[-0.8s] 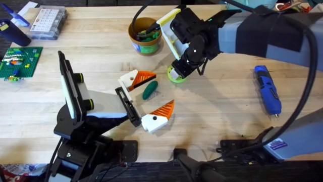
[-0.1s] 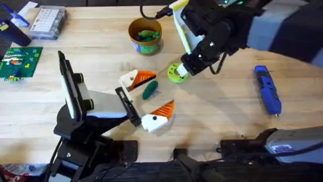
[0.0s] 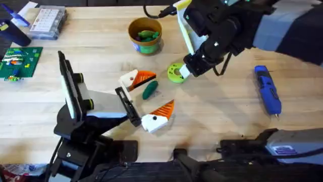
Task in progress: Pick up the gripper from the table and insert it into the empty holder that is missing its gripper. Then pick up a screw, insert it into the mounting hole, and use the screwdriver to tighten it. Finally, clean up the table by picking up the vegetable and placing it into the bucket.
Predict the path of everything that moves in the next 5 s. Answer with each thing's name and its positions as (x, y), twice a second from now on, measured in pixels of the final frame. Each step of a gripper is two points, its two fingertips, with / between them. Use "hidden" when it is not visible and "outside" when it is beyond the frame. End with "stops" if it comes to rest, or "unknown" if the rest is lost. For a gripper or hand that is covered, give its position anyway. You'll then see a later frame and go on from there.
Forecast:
robot's right gripper: (187, 73)/(193, 70) (182, 73)/(188, 70) (179, 79)/(185, 76) (181, 78)/(183, 77) (182, 78)/(182, 78) (187, 61)/(187, 61) (181, 58)/(181, 58) (163, 47)/(163, 47) (133, 59)/(133, 59) (132, 72)/(132, 72) (132, 72)/(132, 72)

